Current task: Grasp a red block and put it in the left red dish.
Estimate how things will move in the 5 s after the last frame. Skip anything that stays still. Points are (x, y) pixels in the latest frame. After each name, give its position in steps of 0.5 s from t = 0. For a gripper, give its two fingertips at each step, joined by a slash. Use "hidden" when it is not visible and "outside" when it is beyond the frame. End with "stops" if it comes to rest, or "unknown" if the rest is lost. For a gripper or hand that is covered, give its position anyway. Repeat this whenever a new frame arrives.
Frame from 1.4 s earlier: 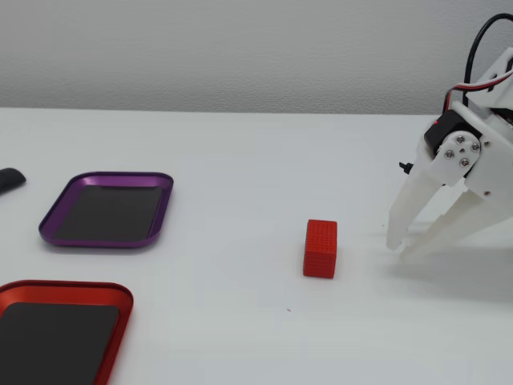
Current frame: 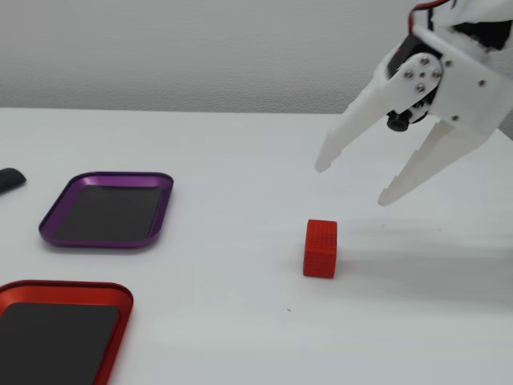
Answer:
red block: (320, 249) (320, 249) (320, 249) (326, 252) (348, 265) (352, 267) (352, 267) (360, 268) (348, 256) (265, 159) (166, 201)
white gripper: (319, 168)/(382, 202) (290, 201)/(365, 228) (274, 230)/(352, 250) (302, 242)/(353, 252) (298, 256)/(361, 256) (300, 278)/(390, 279) (302, 288)/(396, 284) (335, 290)/(388, 277) (326, 276)/(370, 268) (242, 155)/(275, 188) (139, 197)/(174, 236)

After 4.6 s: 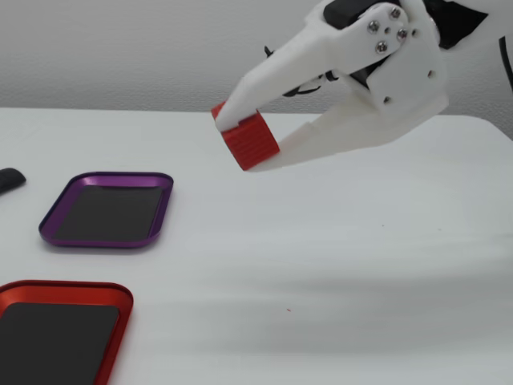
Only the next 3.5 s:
red block: (245, 136) (147, 217) (65, 293) (61, 322) (59, 328) (58, 332) stops
white gripper: (222, 126)/(252, 168) (118, 215)/(155, 253) (32, 294)/(76, 324) (31, 301)/(81, 331) (53, 186)/(124, 233) (110, 14)/(197, 99) (323, 0)/(402, 88) (331, 209)/(381, 249)

